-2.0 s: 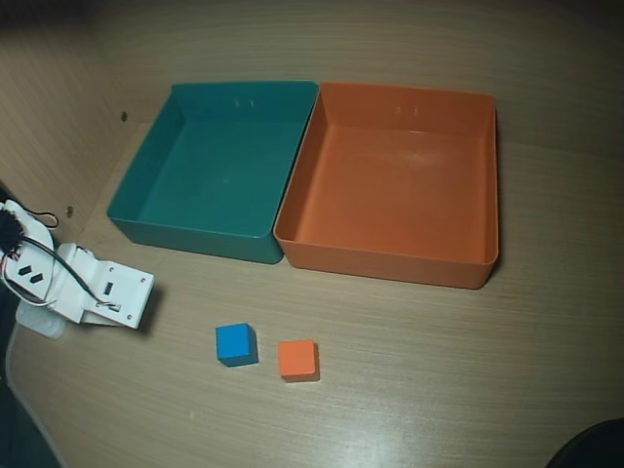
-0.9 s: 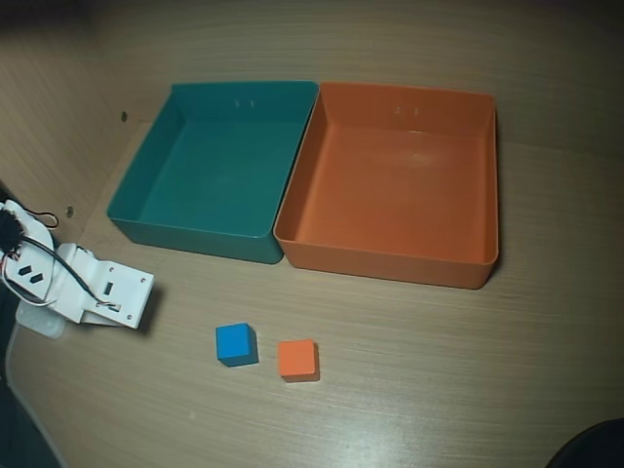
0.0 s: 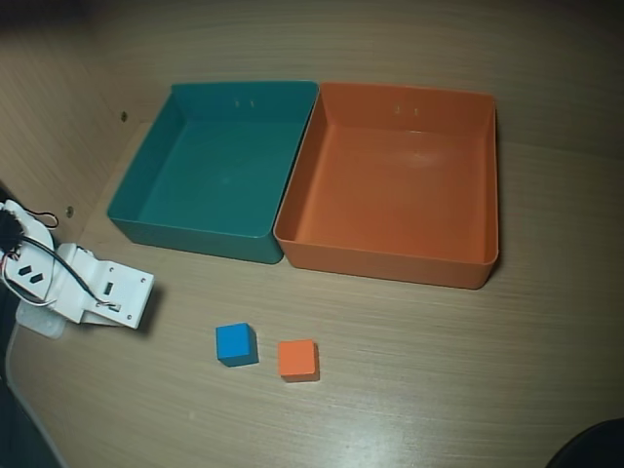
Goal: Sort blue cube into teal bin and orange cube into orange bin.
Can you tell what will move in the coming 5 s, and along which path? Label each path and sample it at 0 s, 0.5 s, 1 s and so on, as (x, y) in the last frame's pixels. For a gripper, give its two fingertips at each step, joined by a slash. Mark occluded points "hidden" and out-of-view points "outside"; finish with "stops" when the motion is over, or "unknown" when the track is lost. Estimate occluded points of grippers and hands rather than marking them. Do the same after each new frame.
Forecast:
gripper: (125, 327)/(125, 326) (125, 326)/(126, 325) (125, 326)/(126, 325) (118, 320)/(120, 316) (121, 299)/(141, 260) (192, 308)/(209, 264) (234, 356)/(239, 317) (241, 366)/(246, 323) (240, 377)/(245, 323) (241, 379)/(243, 348) (242, 385)/(244, 361)

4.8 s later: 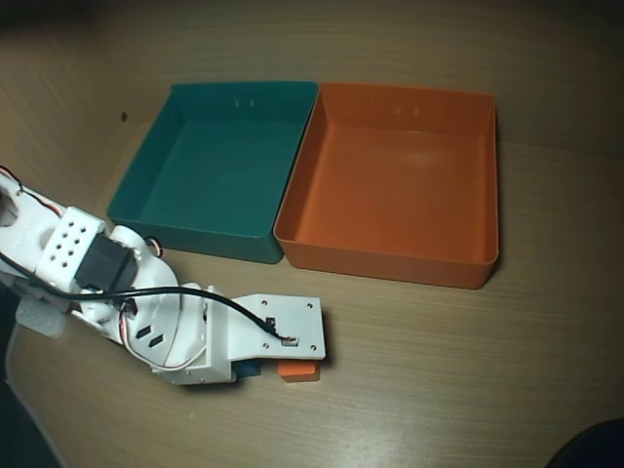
blue cube: (240, 356) (245, 334) (215, 227) (193, 147) (199, 178) (205, 196) stops
gripper: (240, 379)/(242, 355) (247, 363)/(251, 336) (236, 225)/(234, 206) (203, 155)/(193, 147) (211, 194)/(199, 185) (221, 189)/(203, 172) (224, 163)/(214, 152) (232, 190)/(232, 189) (259, 291)/(259, 290) (286, 363)/(292, 326) (301, 383)/(310, 322)

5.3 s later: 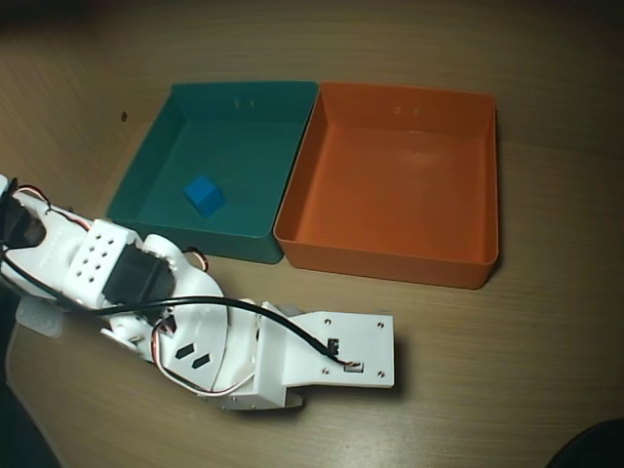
orange cube: hidden hidden (302, 380) (312, 346) (317, 219) (329, 150) (372, 155) (371, 170) (371, 193) stops
gripper: (304, 403)/(314, 342) (301, 405)/(311, 348) (302, 406)/(306, 382) (312, 378)/(317, 349) (329, 239)/(326, 215) (345, 166)/(337, 149) (386, 173)/(375, 158) (385, 188)/(375, 172) (383, 188)/(365, 153) (384, 188)/(369, 158) (380, 182)/(380, 181)

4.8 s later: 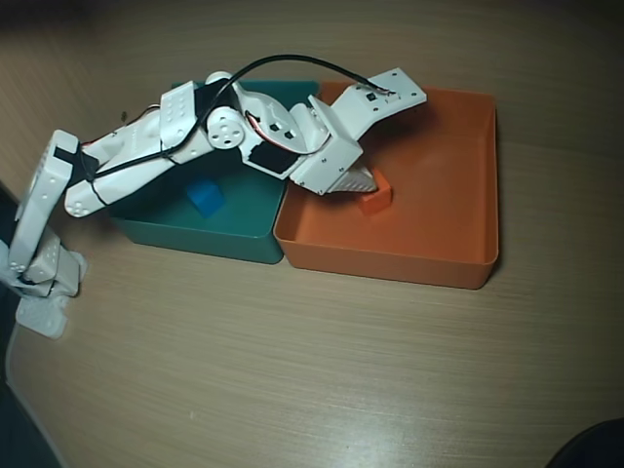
gripper: (381, 184)/(381, 183) (384, 162)/(383, 161) (301, 163)/(301, 162) (160, 267)/(161, 266) (134, 312)/(134, 311) (143, 336)/(144, 335) (125, 333)/(125, 332) stops

